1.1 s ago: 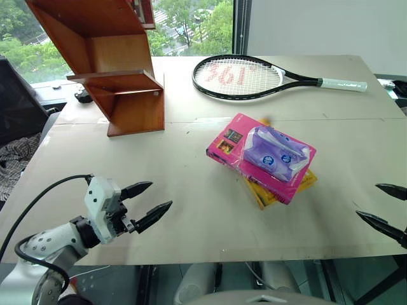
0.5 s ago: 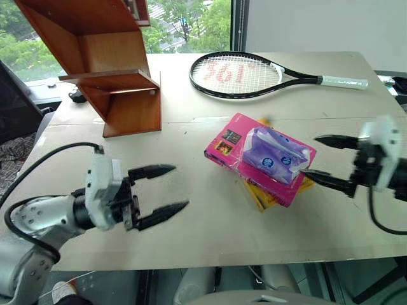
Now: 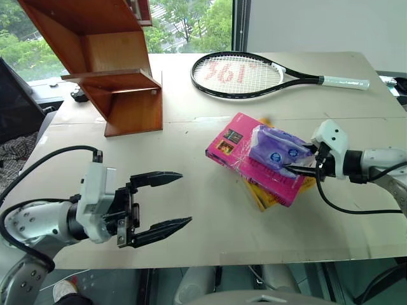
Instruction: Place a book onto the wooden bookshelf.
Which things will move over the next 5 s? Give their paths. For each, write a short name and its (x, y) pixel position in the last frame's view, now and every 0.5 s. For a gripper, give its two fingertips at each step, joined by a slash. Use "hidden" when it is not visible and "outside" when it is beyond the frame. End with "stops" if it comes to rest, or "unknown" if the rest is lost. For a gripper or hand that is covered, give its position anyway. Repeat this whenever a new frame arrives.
purple tissue pack: (281, 151) (328, 118) (336, 137) (336, 137) (337, 138) (338, 139) (339, 140) (343, 142) (348, 146) (344, 144) (337, 139)
pink book: (261, 158) (261, 158) (261, 158) (261, 158) (255, 156) (235, 154) (236, 155) (241, 155) (248, 152) (219, 109) (182, 41)
left gripper: (183, 175)/(192, 218) (202, 158)/(214, 197) (212, 153)/(225, 191) (193, 165)/(205, 198) (182, 182)/(196, 214) (177, 185)/(195, 209) (192, 179)/(205, 188) (220, 157)/(218, 174) (226, 145)/(227, 161) (201, 114)/(199, 122) (170, 37)/(170, 49)
right gripper: (293, 146)/(282, 166) (340, 123)/(335, 128) (343, 144)/(338, 151) (321, 166)/(319, 170) (298, 165)/(296, 169) (287, 163)/(285, 173) (323, 172)/(315, 211) (322, 178)/(311, 218) (323, 175)/(309, 214) (313, 151)/(297, 190) (311, 119)/(293, 156)

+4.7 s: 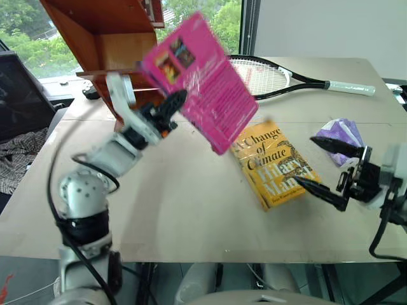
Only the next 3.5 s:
purple tissue pack: (342, 142) (333, 137) (330, 133) (330, 133) (330, 133) (333, 135) (336, 137) (337, 137)
pink book: (200, 83) (170, 13) (102, 51) (99, 57) (98, 61) (101, 61) (105, 61) (109, 61)
left gripper: (186, 91)/(182, 98) (159, 1)/(163, 15) (112, 43)/(113, 57) (112, 48)/(113, 62) (107, 46)/(109, 69) (140, 81)/(150, 104) (174, 116)/(191, 139) (184, 139)/(204, 161)
right gripper: (310, 138)/(293, 177) (312, 106)/(293, 143) (321, 97)/(299, 135) (333, 102)/(309, 141) (335, 103)/(312, 141) (340, 87)/(318, 126) (346, 71)/(324, 112) (340, 95)/(320, 131)

